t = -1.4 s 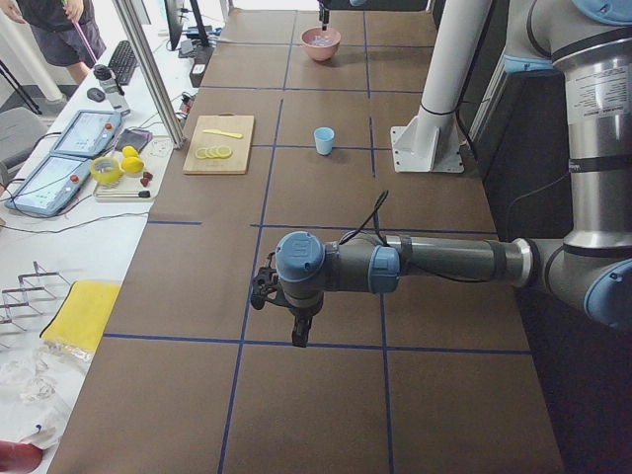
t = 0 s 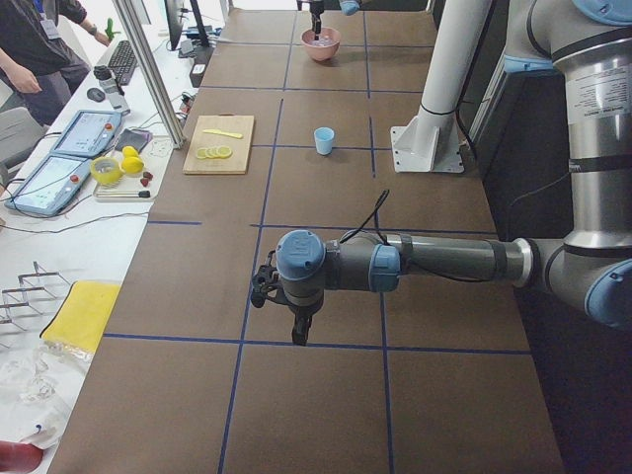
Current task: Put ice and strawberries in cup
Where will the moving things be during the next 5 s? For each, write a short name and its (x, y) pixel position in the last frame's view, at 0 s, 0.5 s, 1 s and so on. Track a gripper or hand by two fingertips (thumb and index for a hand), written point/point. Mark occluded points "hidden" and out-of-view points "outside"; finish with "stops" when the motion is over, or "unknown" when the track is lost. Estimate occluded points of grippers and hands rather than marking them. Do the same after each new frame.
first clear ice cube: (317, 40) (317, 40) (317, 40) (317, 40) (314, 35) (310, 32) (300, 41) (300, 63) (308, 92) (316, 110) (323, 126)
right gripper: (317, 40)/(316, 37) (318, 41)/(317, 38) (318, 41)/(317, 39) (317, 41)/(317, 39) (314, 36)/(314, 34) (310, 34)/(310, 31) (300, 43)/(300, 40) (300, 65)/(300, 62) (308, 94)/(308, 91) (316, 112)/(316, 109) (323, 128)/(323, 125)
human hand on the left: (37, 83)/(41, 91) (61, 82)/(67, 90) (82, 84)/(89, 91) (96, 89)/(103, 95) (97, 90)/(104, 96) (97, 90)/(104, 96) (97, 90)/(104, 96) (97, 90)/(104, 96) (97, 90)/(104, 96) (96, 89)/(103, 96) (92, 87)/(98, 96)
human hand on the right: (107, 39)/(109, 44) (105, 40)/(109, 44) (100, 45)/(104, 48) (87, 54)/(88, 58) (94, 45)/(101, 48) (104, 37)/(115, 40) (112, 44)/(126, 46) (116, 48)/(131, 49) (112, 47)/(128, 48) (102, 43)/(119, 44) (96, 38)/(111, 38)

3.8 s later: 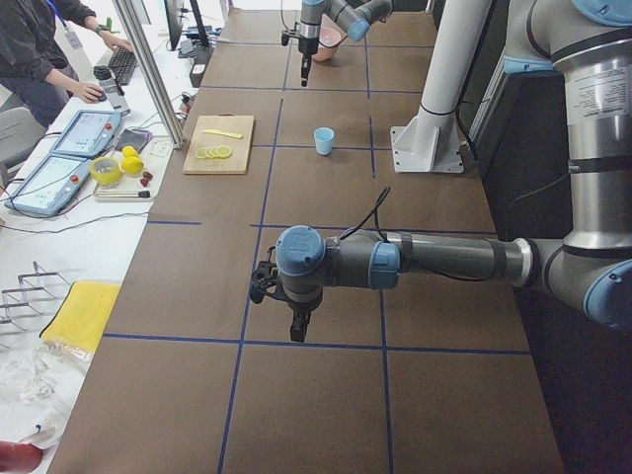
first clear ice cube: (304, 84) (313, 102) (321, 121) (323, 129) hidden hidden hidden hidden hidden hidden hidden
right gripper: (304, 86)/(304, 83) (313, 104)/(313, 101) (321, 123)/(321, 120) (323, 130)/(323, 127) (317, 117)/(317, 114) (308, 95)/(309, 91) (310, 58)/(306, 51) (314, 29)/(306, 19) (319, 24)/(310, 15) (321, 28)/(311, 19) (322, 34)/(312, 25)
human hand on the left: (97, 90)/(104, 96) (96, 89)/(103, 96) (96, 88)/(103, 96) (79, 83)/(83, 95) (52, 85)/(54, 98) (21, 92)/(22, 103) (38, 73)/(37, 83) (51, 52)/(47, 61) (44, 32)/(37, 39) outside outside
human hand on the right: (116, 48)/(131, 49) (106, 45)/(123, 45) (97, 41)/(114, 41) (102, 27)/(110, 29) (96, 24)/(100, 28) (80, 29)/(86, 34) outside outside outside outside outside

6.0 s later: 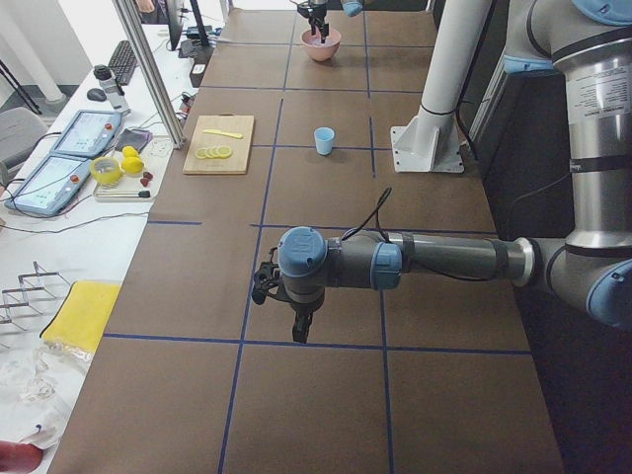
second clear ice cube: (322, 41) (322, 41) (322, 41) (321, 39) (321, 37) (317, 42) (308, 54) (299, 66) (311, 90) (321, 111) (324, 122)
right gripper: (323, 42)/(313, 35) (325, 44)/(315, 36) (325, 45)/(317, 37) (324, 42)/(318, 36) (323, 39)/(319, 35) (317, 44)/(315, 41) (308, 56)/(307, 53) (299, 68)/(299, 65) (311, 92)/(311, 89) (321, 113)/(321, 110) (324, 124)/(324, 121)

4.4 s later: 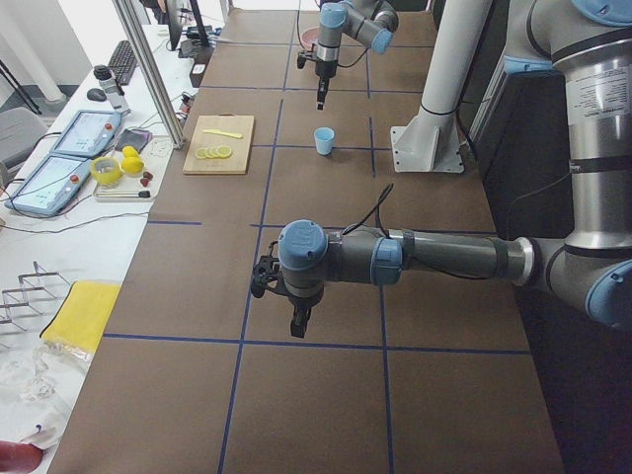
second clear ice cube: (320, 108) (323, 119) (324, 126) (325, 127) hidden hidden hidden hidden hidden hidden hidden
right gripper: (320, 110)/(320, 107) (323, 121)/(323, 118) (324, 128)/(324, 125) (322, 123)/(322, 119) (315, 108)/(317, 103) (308, 94)/(312, 86) (306, 71)/(309, 63) (306, 43)/(306, 35) (320, 27)/(320, 22) (322, 29)/(322, 25) (323, 35)/(323, 31)

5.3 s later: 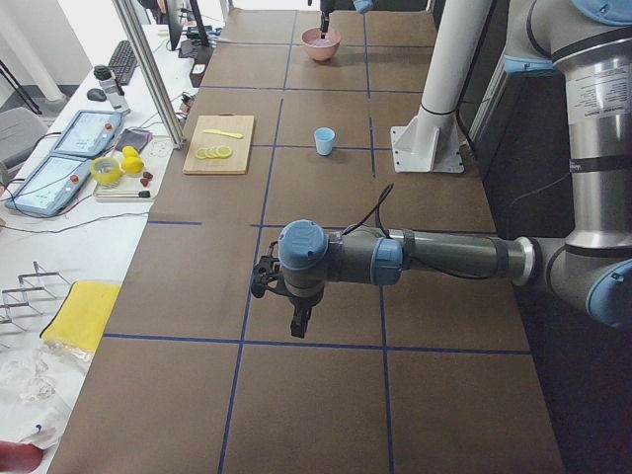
third clear ice cube: (327, 40) (327, 40) (327, 40) (327, 40) (327, 40) (326, 38) (325, 35) (322, 44) (316, 64) (311, 84) (315, 101)
right gripper: (323, 39)/(323, 35) (325, 39)/(325, 36) (326, 40)/(326, 37) (328, 41)/(328, 38) (328, 41)/(328, 39) (327, 39)/(327, 36) (326, 37)/(326, 34) (322, 46)/(322, 43) (316, 66)/(316, 63) (311, 86)/(311, 83) (315, 103)/(315, 100)

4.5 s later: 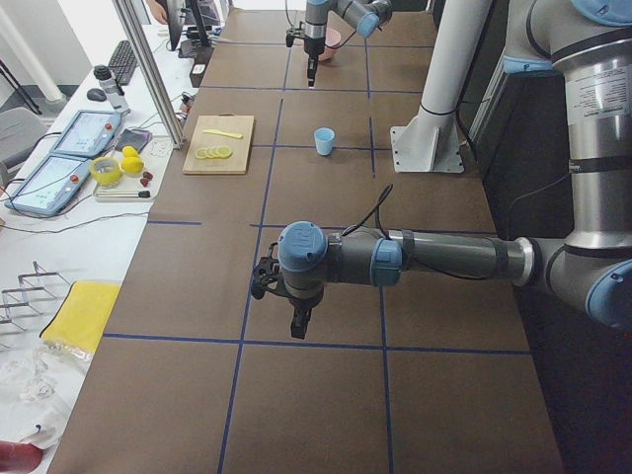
third clear ice cube: (311, 84) (315, 101) (320, 118) (322, 128) (322, 129) hidden hidden hidden hidden hidden hidden
left gripper: (297, 338)/(298, 334) (297, 338)/(298, 334) (297, 338)/(298, 334) (297, 337)/(298, 333) (295, 334)/(296, 330) (288, 327)/(289, 323) (275, 318)/(277, 314) (268, 304)/(270, 301) (269, 294)/(271, 291) (281, 288)/(282, 284) (290, 282)/(291, 278)
right gripper: (311, 86)/(311, 83) (315, 103)/(315, 100) (320, 119)/(320, 117) (322, 130)/(322, 126) (315, 119)/(316, 115) (297, 83)/(298, 79) (286, 43)/(287, 40) outside outside outside outside

